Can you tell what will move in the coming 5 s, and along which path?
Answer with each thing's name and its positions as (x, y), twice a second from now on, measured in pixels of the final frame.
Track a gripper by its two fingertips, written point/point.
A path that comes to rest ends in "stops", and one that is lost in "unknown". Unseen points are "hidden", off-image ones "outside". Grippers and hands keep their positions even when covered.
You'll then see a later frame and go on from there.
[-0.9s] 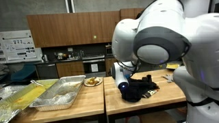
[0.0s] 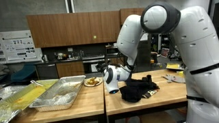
gripper: (106, 58)/(98, 62) (103, 57)/(94, 60) (95, 47)/(84, 47) (90, 48)/(79, 44) (93, 53)/(84, 50) (91, 56)/(81, 52) (92, 65)/(84, 60) (89, 73)/(81, 67) (88, 76)/(80, 70) (91, 86)/(84, 80) (95, 78)/(90, 73)

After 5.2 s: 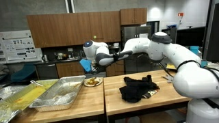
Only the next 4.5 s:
gripper: (99, 73)/(94, 67) (106, 67)/(104, 61) (106, 66)/(104, 60) (108, 70)/(105, 65) (108, 69)/(106, 64) (108, 66)/(106, 61) (105, 67)/(104, 61) (103, 67)/(101, 62) stops

